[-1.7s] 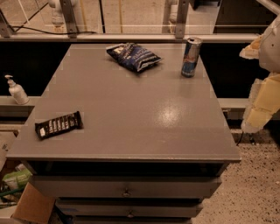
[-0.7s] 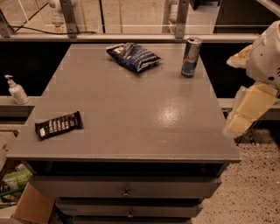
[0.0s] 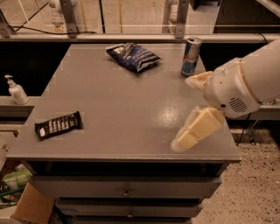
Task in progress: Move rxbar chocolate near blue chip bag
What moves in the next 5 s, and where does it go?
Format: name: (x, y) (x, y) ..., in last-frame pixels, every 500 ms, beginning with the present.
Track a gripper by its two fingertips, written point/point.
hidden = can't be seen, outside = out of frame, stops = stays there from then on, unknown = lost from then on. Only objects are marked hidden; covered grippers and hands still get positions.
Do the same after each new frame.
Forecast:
robot gripper with yellow fingers: (175, 147)/(187, 81) (170, 145)/(183, 79) (154, 144)/(171, 80) (134, 144)/(156, 83) (113, 143)/(141, 85) (94, 143)/(125, 91) (77, 141)/(110, 95) (68, 137)/(101, 95) (63, 132)/(93, 97) (70, 125)/(86, 105) (77, 117)/(80, 112)

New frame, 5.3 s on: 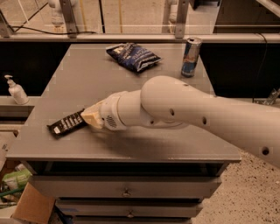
black rxbar chocolate bar: (69, 123) (83, 118) (93, 112) (101, 105) (115, 96) (129, 86) (139, 79) (144, 77) (147, 78) (148, 79) (150, 80)
robot gripper with yellow fingers: (83, 115)/(86, 110) (95, 106)/(98, 101) (104, 94)/(107, 91) (112, 86)/(114, 83) (124, 76)/(126, 73) (137, 67)/(139, 64) (147, 61)/(149, 58) (151, 60)/(153, 57) (148, 61)/(159, 54) (142, 63)/(166, 51) (136, 66)/(173, 47)

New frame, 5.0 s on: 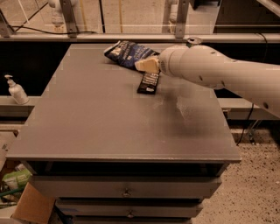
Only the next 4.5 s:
robot gripper with yellow fingers: (136, 66)/(173, 47) (132, 69)/(176, 48) (132, 80)/(176, 58) (134, 96)/(174, 74) (138, 101)/(177, 79) (143, 101)/(182, 79) (148, 102)/(187, 80) (166, 92)/(208, 62) (183, 82)/(230, 45) (194, 75)/(244, 33)

